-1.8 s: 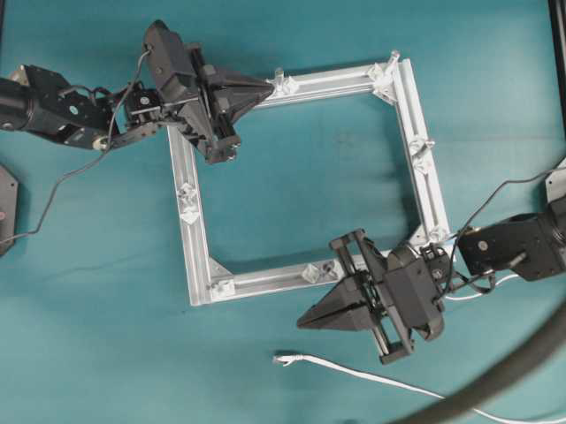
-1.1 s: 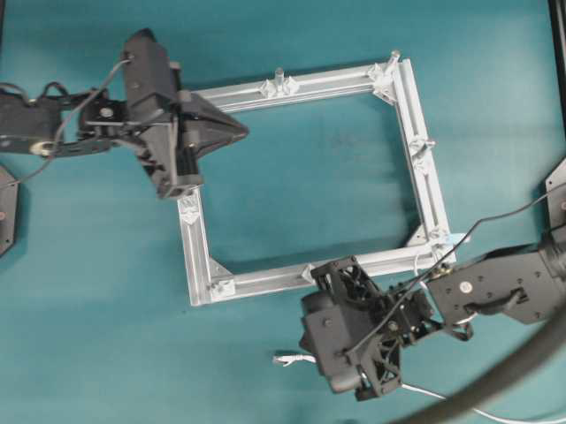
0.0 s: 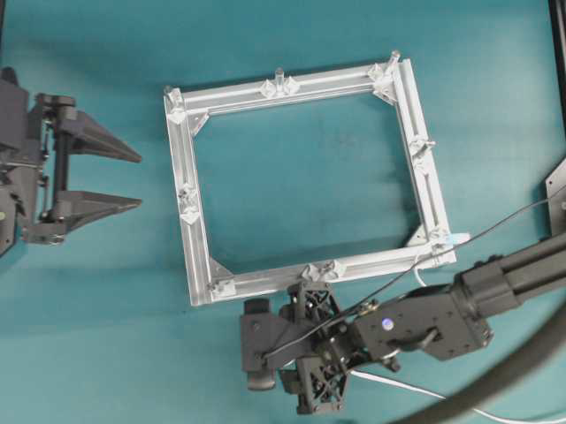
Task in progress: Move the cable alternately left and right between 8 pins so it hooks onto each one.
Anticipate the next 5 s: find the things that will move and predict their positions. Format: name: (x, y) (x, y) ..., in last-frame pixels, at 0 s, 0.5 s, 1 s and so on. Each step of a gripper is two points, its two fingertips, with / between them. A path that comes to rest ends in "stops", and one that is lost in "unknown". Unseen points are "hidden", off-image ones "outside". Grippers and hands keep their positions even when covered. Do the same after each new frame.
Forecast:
white cable: (451, 344) (451, 345) (454, 346) (468, 340) (470, 330) (464, 318) (458, 314) (452, 309) (446, 304) (430, 300) (418, 299)
left gripper: (141, 160)/(141, 202) (109, 162)/(108, 204) (98, 166)/(97, 209) (98, 176)/(95, 218) (97, 185)/(93, 228) (96, 193)/(89, 238) stops
right gripper: (283, 325)/(287, 375) (290, 338)/(288, 369) (303, 348)/(303, 352) (346, 321)/(345, 324) (354, 272)/(352, 275) (340, 209)/(337, 212) (318, 240)/(317, 244) (296, 273)/(297, 277) (273, 305)/(275, 310) (240, 329)/(242, 333) (207, 329)/(207, 333)

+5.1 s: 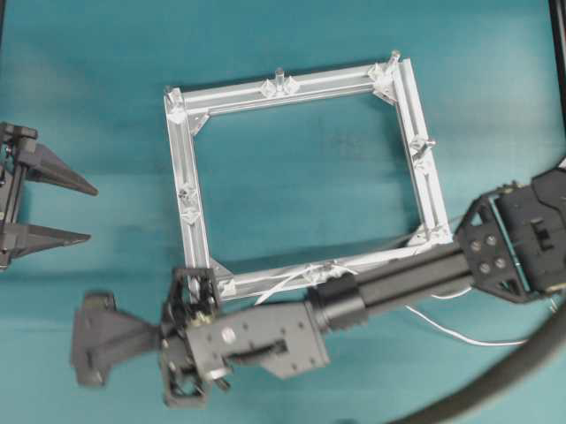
white cable: (415, 299) (406, 298) (405, 296) (405, 294) (400, 289) (385, 278) (357, 265) (346, 264) (336, 263) (325, 261) (320, 259)
left gripper: (97, 193)/(90, 237) (97, 194)/(90, 238) (81, 190)/(74, 233) (65, 186)/(58, 228) (55, 183)/(48, 225) stops
right gripper: (198, 327)/(198, 331) (186, 302)/(184, 306) (192, 281)/(190, 284) (199, 259)/(196, 262) (217, 234)/(213, 237) (230, 189)/(226, 191) (208, 136)/(205, 139) (188, 123)/(185, 126) (167, 109)/(165, 113) (160, 93)/(158, 97) (169, 79)/(166, 82)

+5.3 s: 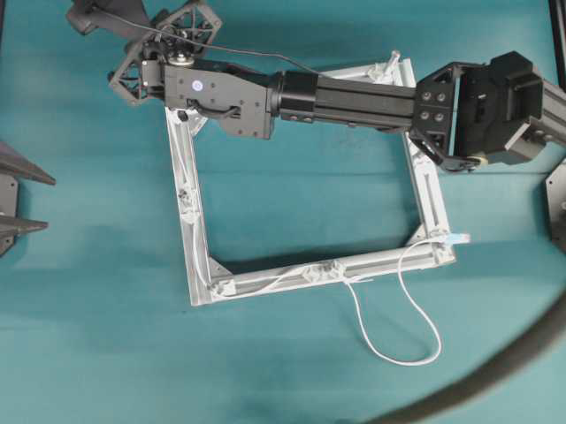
white cable: (317, 258) (316, 257) (316, 255) (312, 248) (308, 240) (304, 231) (302, 219) (302, 210) (301, 203) (299, 194) (297, 185)
right gripper: (175, 71)/(172, 73) (187, 76)/(183, 78) (202, 84)/(198, 87) (224, 104)/(220, 106) (254, 117)/(250, 119) (292, 128)/(289, 131) (338, 130)/(334, 133) (363, 108)/(360, 111) (387, 97)/(384, 100) (406, 86)/(404, 90) (417, 73)/(416, 76)

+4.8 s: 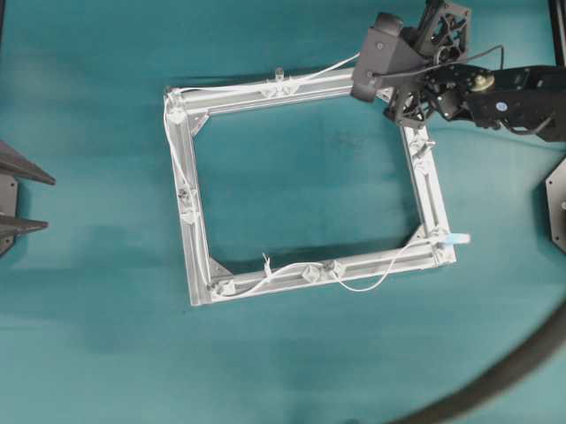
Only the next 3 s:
right gripper: (412, 75)/(410, 79) (426, 69)/(425, 73) (432, 86)/(430, 90) (432, 97)/(429, 100) (429, 102)/(426, 105) (425, 107)/(423, 110) (439, 90)/(414, 115)

